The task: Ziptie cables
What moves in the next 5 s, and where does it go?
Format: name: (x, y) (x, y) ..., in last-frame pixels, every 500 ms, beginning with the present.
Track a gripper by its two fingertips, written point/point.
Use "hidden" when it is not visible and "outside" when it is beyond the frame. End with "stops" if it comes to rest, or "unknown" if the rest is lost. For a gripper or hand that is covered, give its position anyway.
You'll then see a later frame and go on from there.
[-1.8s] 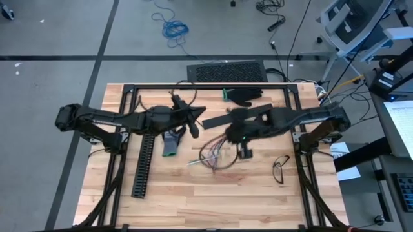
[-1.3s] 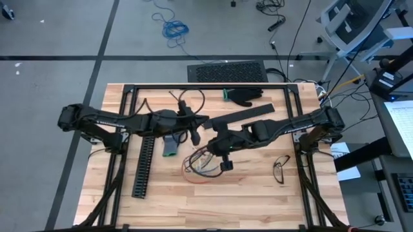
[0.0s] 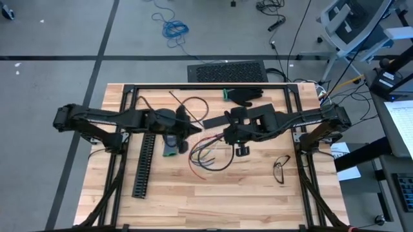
multicolored cable bundle: (202, 148) (190, 110) (180, 112) (178, 114) (179, 113) (179, 112) (179, 112) (186, 127) (201, 157) (205, 160) (206, 160)
black zip tie: (187, 110) (187, 110) (187, 110) (187, 110) (187, 110) (187, 110) (187, 110) (191, 124) (206, 159) (212, 162) (213, 163)
black zip tie: (218, 139) hidden (202, 113) (202, 113) (202, 113) (202, 113) (202, 113) (205, 130) (223, 155) stops
robot's left gripper: (201, 130)/(201, 130) (170, 110)/(170, 110) (157, 101)/(157, 101) (159, 109)/(159, 109) (163, 125)/(163, 125) (164, 124)/(164, 124) (164, 123)/(164, 123) (164, 123)/(164, 123) (170, 122)/(170, 122) (179, 129)/(179, 129) (189, 134)/(189, 134)
robot's right gripper: (229, 131)/(229, 131) (209, 97)/(209, 97) (216, 113)/(216, 113) (210, 146)/(210, 146) (191, 131)/(194, 124) (195, 133)/(197, 126) (200, 136)/(202, 132) (206, 150)/(206, 149) (235, 180)/(234, 179) (238, 179)/(235, 171) (227, 164)/(234, 159)

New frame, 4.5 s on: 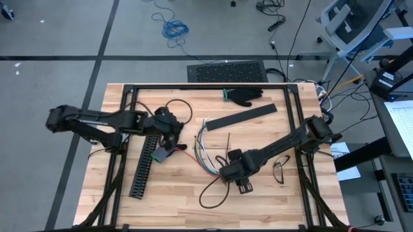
multicolored cable bundle: (205, 160) (206, 160) (206, 160) (206, 160) (206, 160) (206, 158) (203, 151) (200, 148) (199, 146) stops
black zip tie: (212, 162) (213, 163) (213, 163) (213, 163) (213, 163) (213, 162) (210, 157) (206, 156) (204, 155) stops
black zip tie: (226, 155) (226, 155) (226, 155) (226, 155) (225, 155) (223, 151) (221, 139) (219, 131) (217, 127) (216, 125) (215, 123)
robot's left gripper: (179, 129)/(179, 129) (189, 134)/(189, 134) (201, 144)/(201, 144) (200, 154)/(200, 154) (200, 153)/(200, 153) (200, 153)/(200, 153) (208, 147)/(208, 147) (215, 151)/(215, 151) (209, 145)/(209, 145) (211, 145)/(211, 146) (209, 142)/(213, 145)
robot's right gripper: (238, 179)/(235, 171) (227, 164)/(234, 159) (227, 148)/(235, 148) (221, 158)/(228, 158) (217, 164)/(223, 165) (221, 164)/(221, 164) (217, 149)/(217, 149) (213, 139)/(213, 139) (212, 138)/(212, 138) (211, 135)/(211, 135) (208, 134)/(208, 134)

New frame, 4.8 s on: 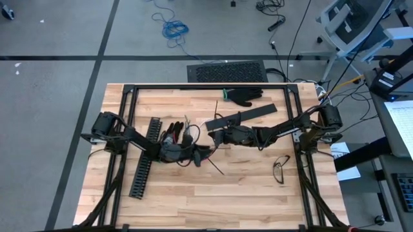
black zip tie: (215, 123) (215, 122) (215, 122) (215, 121) (212, 122) (210, 126) (209, 129) (206, 126) (205, 123) (208, 120) (210, 117)
robot's left gripper: (211, 148)/(213, 151) (211, 140)/(214, 143) (211, 137)/(215, 140) (213, 138)/(213, 138) (213, 143)/(213, 143) (212, 144)/(213, 144) (213, 140)/(213, 141) (213, 139)/(213, 139) (214, 139)/(214, 140) (215, 141)/(216, 142) (214, 142)/(217, 144)
robot's right gripper: (209, 133)/(209, 133) (208, 134)/(208, 134) (208, 133)/(208, 133) (207, 132)/(207, 132) (205, 128)/(205, 128) (205, 126)/(205, 126) (205, 126)/(206, 126) (206, 134)/(210, 131) (206, 138)/(208, 136) (206, 138)/(206, 138) (208, 132)/(208, 132)

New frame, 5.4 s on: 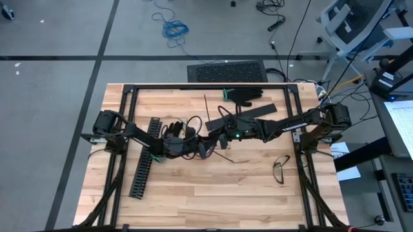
robot's left gripper: (215, 138)/(217, 141) (214, 135)/(214, 135) (213, 134)/(213, 134) (212, 140)/(212, 140) (214, 149)/(214, 150) (213, 142)/(214, 144) (211, 134)/(215, 137) (210, 132)/(214, 134) (215, 128)/(216, 129) (214, 131)/(214, 131) (220, 143)/(220, 143)
robot's right gripper: (209, 134)/(209, 134) (208, 135)/(208, 135) (207, 136)/(207, 136) (206, 130)/(206, 130) (210, 138)/(210, 138) (209, 134)/(209, 134) (208, 131)/(208, 131) (208, 130)/(208, 130) (207, 129)/(207, 129) (206, 129)/(206, 129) (204, 126)/(204, 126)

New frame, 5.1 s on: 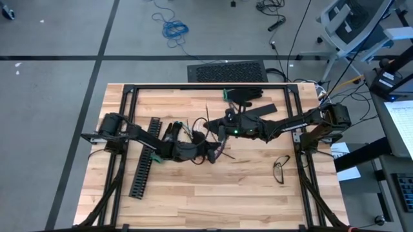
multicolored cable bundle: (205, 144) (207, 151) (207, 153) (206, 153) (206, 153) (206, 153) (208, 151) (211, 122) (216, 58) (195, 81) (173, 104)
black zip tie: (210, 127) (224, 140) (228, 143) (228, 140) (228, 140) (228, 140) (236, 139) (243, 129) hidden hidden hidden
robot's left gripper: (221, 146)/(221, 146) (223, 158)/(224, 159) (230, 151)/(231, 155) (209, 112)/(211, 118) (190, 104)/(193, 110) (189, 104)/(192, 111) (183, 99)/(186, 105) (148, 77)/(151, 83) (144, 77)/(147, 82) stops
robot's right gripper: (204, 124)/(204, 124) (215, 126)/(217, 123) (253, 106)/(261, 98) (248, 148)/(250, 137) (237, 165)/(236, 154) (232, 166)/(231, 157) (236, 166)/(236, 165) (237, 136)/(237, 135) (217, 60)/(217, 60) (173, 103)/(173, 102) (191, 100)/(192, 99)

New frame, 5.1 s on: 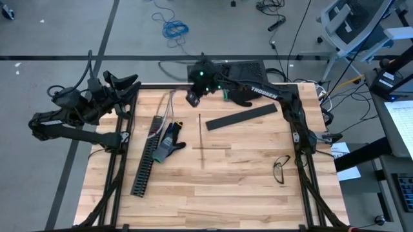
multicolored cable bundle: (169, 108) (187, 81) (210, 62) (195, 78) (184, 96) (192, 121) (203, 127) (213, 130) (217, 130) stops
black zip tie: (201, 141) (197, 141) (196, 141) (196, 141) (196, 141) (198, 141) (209, 142) (221, 143) stops
black zip tie: hidden hidden hidden hidden hidden (211, 116) (227, 122) (237, 121) stops
flat black duct cover: (241, 117) (241, 117) (241, 117) (241, 117) (241, 117) (241, 117) (246, 116) (252, 115) stops
robot's left gripper: (143, 77)/(146, 84) (142, 76)/(145, 82) (142, 76)/(145, 82) (142, 76)/(145, 82) (142, 76)/(145, 82) (142, 76)/(145, 82) (142, 76)/(145, 82) (142, 76)/(145, 82) (142, 79)/(145, 85) (125, 74)/(127, 80) (123, 74)/(125, 79)
robot's right gripper: (190, 92)/(191, 91) (207, 59)/(208, 58) (224, 53)/(225, 52) (208, 58)/(208, 58) (192, 103)/(193, 103) (211, 144)/(212, 143) (241, 146)/(241, 145) (246, 143)/(249, 137) (215, 134)/(223, 129) (166, 130)/(171, 129) (151, 135)/(156, 135)

